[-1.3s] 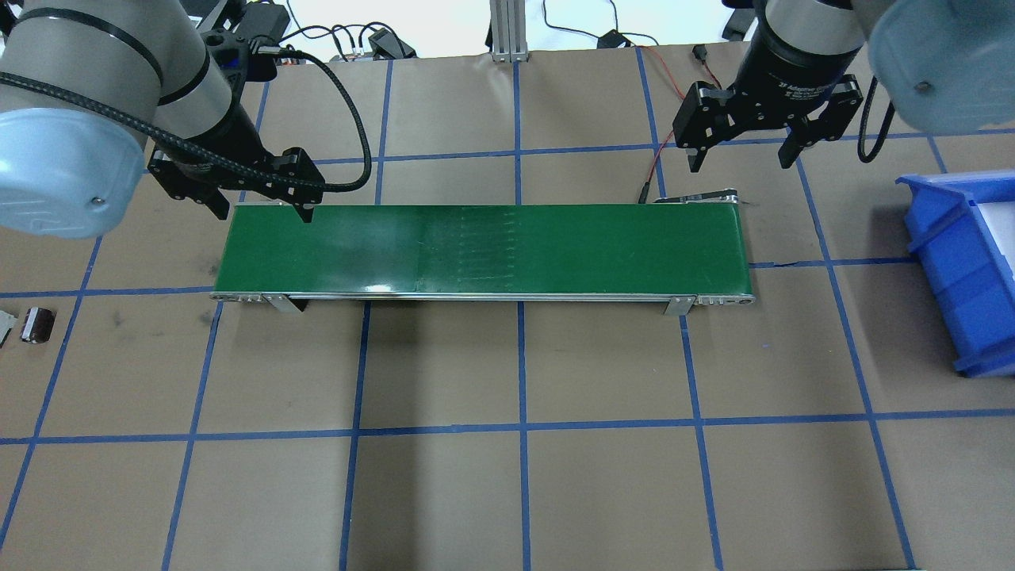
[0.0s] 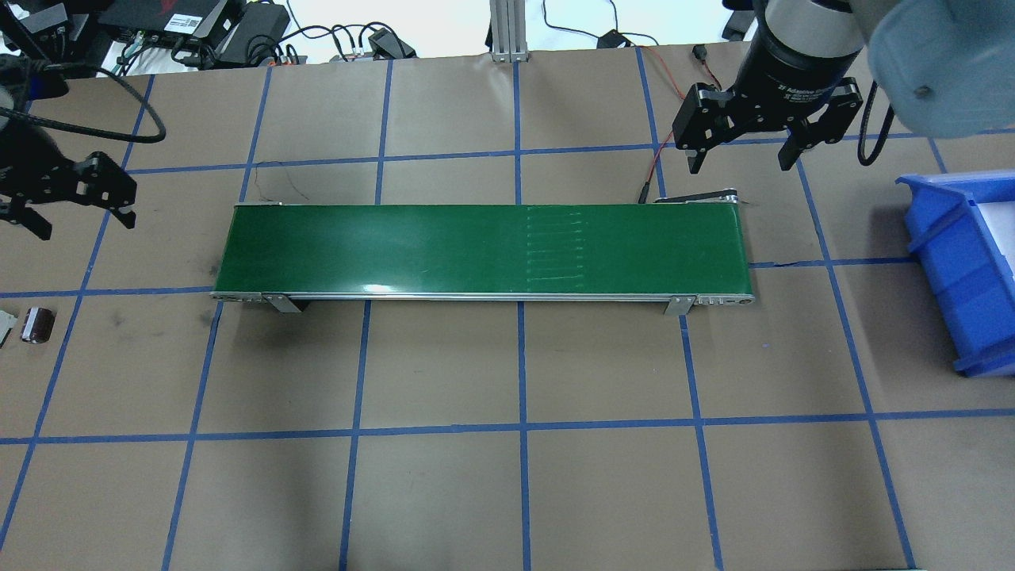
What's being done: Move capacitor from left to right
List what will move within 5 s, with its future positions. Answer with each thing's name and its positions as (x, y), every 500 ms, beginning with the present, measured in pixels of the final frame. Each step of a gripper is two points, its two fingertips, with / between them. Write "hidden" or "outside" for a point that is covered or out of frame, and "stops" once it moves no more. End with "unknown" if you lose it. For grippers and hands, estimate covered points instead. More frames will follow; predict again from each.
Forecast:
small dark capacitor: (38, 325) (38, 325) (38, 325) (38, 325) (38, 325) (38, 325) (38, 325) (33, 324) (55, 297) (155, 228) (206, 220)
robot's left gripper: (53, 238)/(129, 228) (5, 288)/(79, 275) outside/(46, 296) outside/(46, 320) outside/(44, 328) (10, 343)/(52, 335) (13, 343)/(55, 335) (22, 342)/(52, 336) (22, 332)/(45, 329) (111, 252)/(133, 252) (204, 227)/(223, 229)

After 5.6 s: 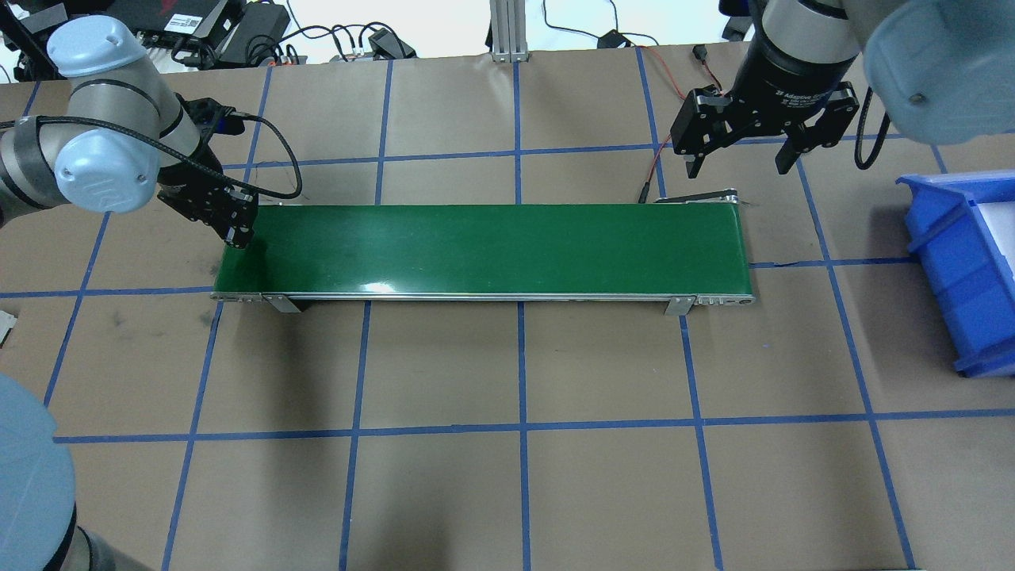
small dark capacitor: (238, 233) (249, 238) (269, 239) (327, 239) (339, 238) (373, 238) (404, 238) (432, 238) (462, 238) (493, 238) (525, 238)
robot's left gripper: (229, 241)/(247, 243) (237, 250)/(255, 252) (246, 234)/(279, 237) (227, 180)/(293, 181) (231, 157)/(304, 161) (276, 166)/(348, 166) (273, 183)/(347, 181) (256, 188)/(332, 188) stops
robot's right gripper: (687, 176)/(769, 175) (687, 177)/(769, 175) (682, 184)/(762, 183) (653, 205)/(721, 205) (638, 220)/(698, 221) (635, 220)/(695, 222) (615, 229)/(667, 238) stops

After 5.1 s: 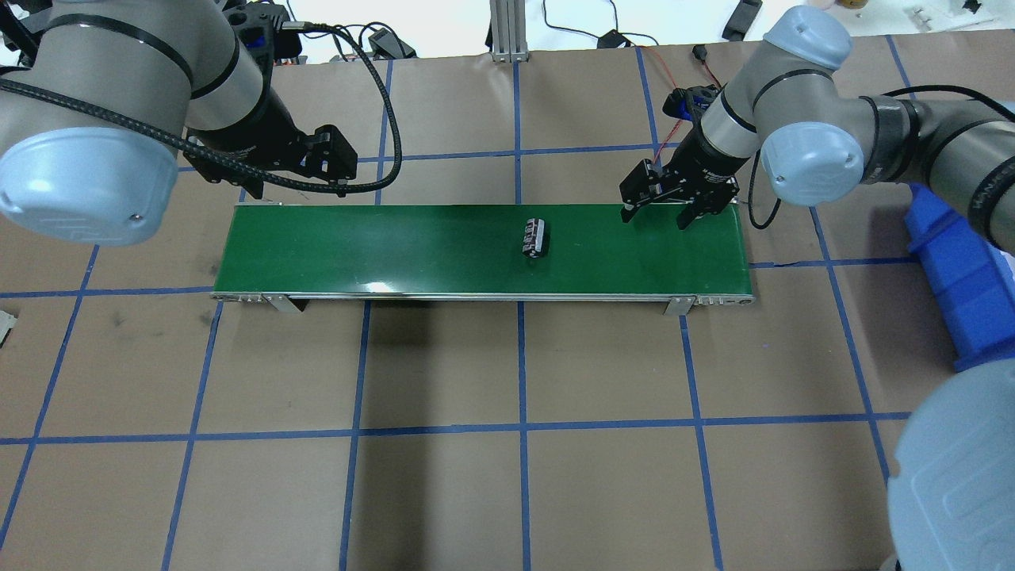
small dark capacitor: (534, 238) (563, 238) (592, 238) (623, 238) (658, 237) (698, 220) (753, 172) hidden hidden hidden hidden
robot's right gripper: (620, 234)/(672, 243) (620, 235)/(671, 245) (620, 235)/(672, 245) (619, 234)/(671, 247) (633, 240)/(684, 249) (670, 252)/(693, 254) (725, 194)/(746, 193) (899, 167)/(922, 163) (1004, 224)/outside (1007, 232)/outside (1008, 197)/outside

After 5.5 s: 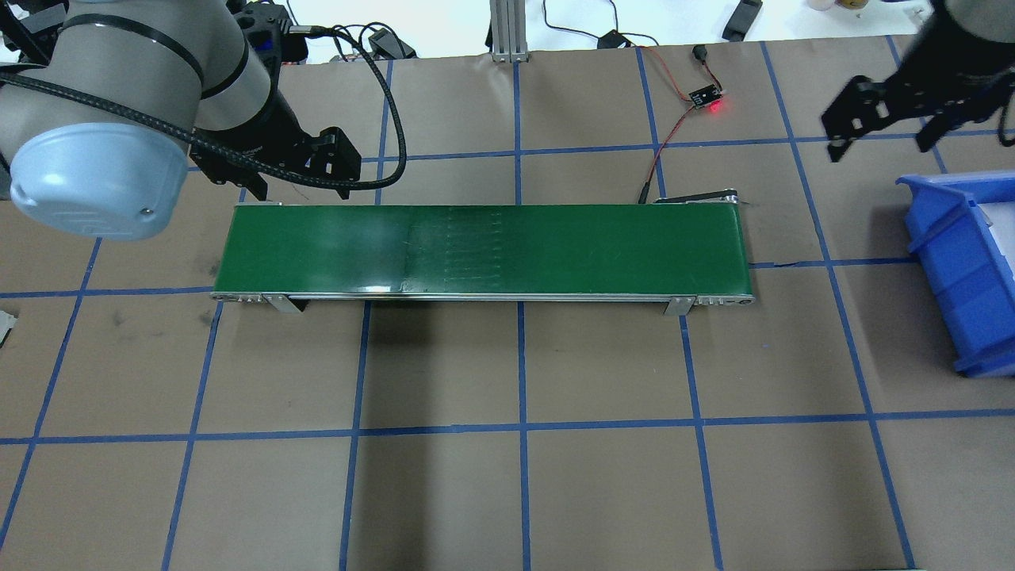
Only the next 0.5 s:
robot's right gripper: (832, 163)/(912, 156) (699, 183)/(780, 176)

